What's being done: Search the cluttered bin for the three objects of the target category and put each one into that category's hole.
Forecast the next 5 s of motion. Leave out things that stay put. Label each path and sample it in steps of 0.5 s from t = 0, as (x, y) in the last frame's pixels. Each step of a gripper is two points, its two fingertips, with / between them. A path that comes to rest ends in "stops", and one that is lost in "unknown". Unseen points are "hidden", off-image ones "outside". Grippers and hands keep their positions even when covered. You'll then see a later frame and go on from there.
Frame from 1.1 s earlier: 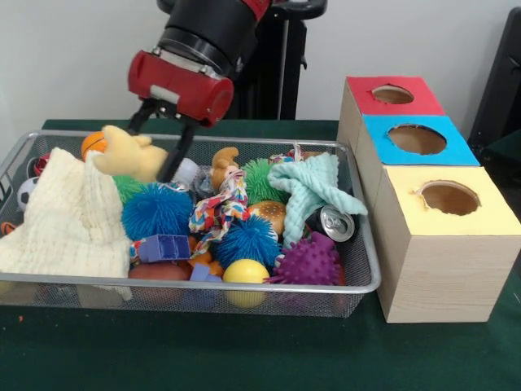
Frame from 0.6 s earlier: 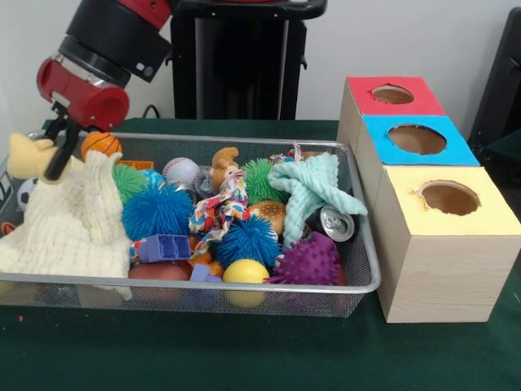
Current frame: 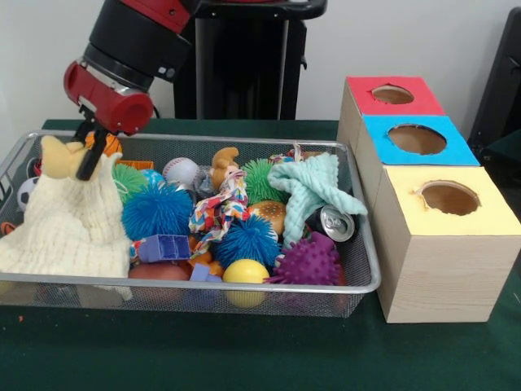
yellow plush duck: (68, 158) (104, 220) (105, 258) stops
brown plush toy: (225, 169) (225, 169) (225, 169) (225, 169) (225, 169) (225, 169) (226, 169) hidden hidden (234, 162) (237, 154)
gripper: (77, 171)/(72, 166) (108, 176)/(86, 158) (113, 171)/(90, 153) (112, 170)/(93, 152) (159, 175)/(144, 158) (189, 176)/(175, 159) (200, 188)/(186, 171) (217, 198)/(205, 181) (215, 197)/(204, 180) (218, 186)/(212, 175) (220, 182)/(216, 176)

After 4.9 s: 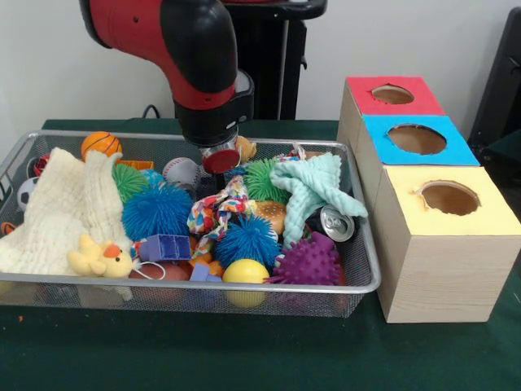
crushed clear plastic bottle: (217, 186) (204, 174) (182, 153) (138, 120) (120, 117) (169, 122) (248, 115) (324, 167) (356, 261) (343, 266) (343, 266)
brown plush toy: (239, 153) (228, 158) (218, 166) (212, 178) stops
gripper: (218, 183)/(215, 177) (212, 174)/(208, 168) (193, 143)/(192, 142) (138, 103)/(138, 103) (104, 100)/(104, 100) (152, 107)/(152, 107) (242, 89)/(242, 89) (325, 82)/(325, 82) (400, 86)/(400, 86) (386, 96)/(386, 96) (306, 114)/(283, 101)

